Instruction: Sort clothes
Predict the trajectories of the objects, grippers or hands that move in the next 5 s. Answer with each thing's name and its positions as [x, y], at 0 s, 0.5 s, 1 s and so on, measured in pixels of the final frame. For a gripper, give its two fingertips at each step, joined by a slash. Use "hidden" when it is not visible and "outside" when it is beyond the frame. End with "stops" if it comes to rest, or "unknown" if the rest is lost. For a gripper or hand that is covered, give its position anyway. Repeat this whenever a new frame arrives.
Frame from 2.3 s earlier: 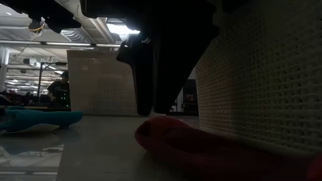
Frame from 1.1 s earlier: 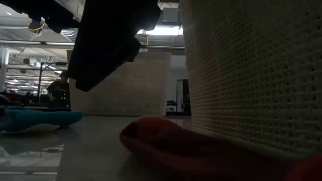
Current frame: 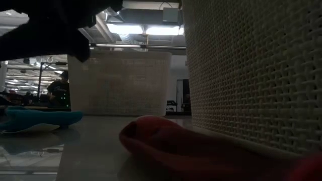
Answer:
red sock: [214, 153] [216, 153] [220, 153] [211, 141] [167, 100] [78, 28] hidden hidden hidden hidden hidden
white woven basket: [256, 75] [258, 75] [260, 75] [260, 76] [257, 82] [250, 89] stops
robot's right gripper: outside [141, 105]/[131, 120] [179, 135]/[155, 135] [132, 112]/[130, 112] [90, 19]/[90, 19] outside outside outside outside outside outside

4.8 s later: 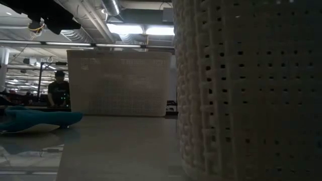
teal sock: [36, 119] [36, 119] [36, 119] [36, 119] [36, 119] [37, 119] [41, 120] [42, 109] [43, 100] hidden hidden
white woven basket: [250, 89] [250, 89] [250, 89] [250, 89] [250, 89] [255, 89] [261, 88] stops
robot's right gripper: outside outside outside outside [41, 31]/[64, 47] [42, 83]/[65, 90] [66, 106]/[85, 108] [73, 114]/[79, 115] [68, 75]/[70, 75] outside outside

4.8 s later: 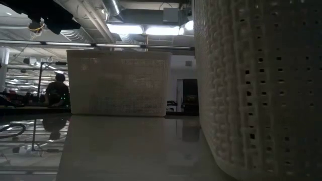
robot's left gripper: [81, 27]/[74, 20] [81, 27]/[74, 20] [81, 27]/[74, 19] [81, 27]/[74, 19] [81, 26]/[75, 19] [82, 26]/[76, 18] [95, 34]/[90, 29] [69, 50]/[60, 47] outside outside outside
robot's right gripper: outside outside outside outside outside outside outside outside [200, 4]/[211, 4] stops

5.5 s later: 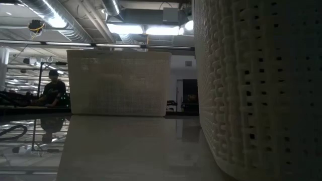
dark sock with red tip: hidden hidden [35, 24] [62, 12] [75, 5] [111, 5] hidden hidden hidden hidden hidden
robot's right gripper: outside outside outside outside outside outside outside outside outside [209, 6]/[213, 9] [211, 20]/[210, 27]

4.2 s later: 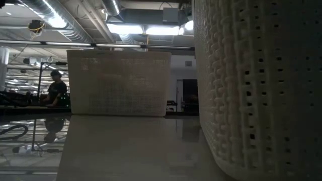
white woven basket: [261, 88] [258, 87] [255, 86] stops
robot's left gripper: outside outside outside outside [92, 17]/[92, 17] [92, 38]/[92, 38] [89, 42]/[89, 42] [88, 43]/[88, 43] [88, 43]/[88, 43] [88, 44]/[88, 44] [85, 48]/[85, 48]
robot's right gripper: outside [208, 27]/[209, 31] [214, 19]/[212, 24] outside [150, 1]/[150, 1] [169, 7]/[169, 7] [198, 16]/[198, 16] [221, 25]/[221, 25] [237, 32]/[237, 32] [244, 53]/[244, 54] [246, 56]/[246, 56]

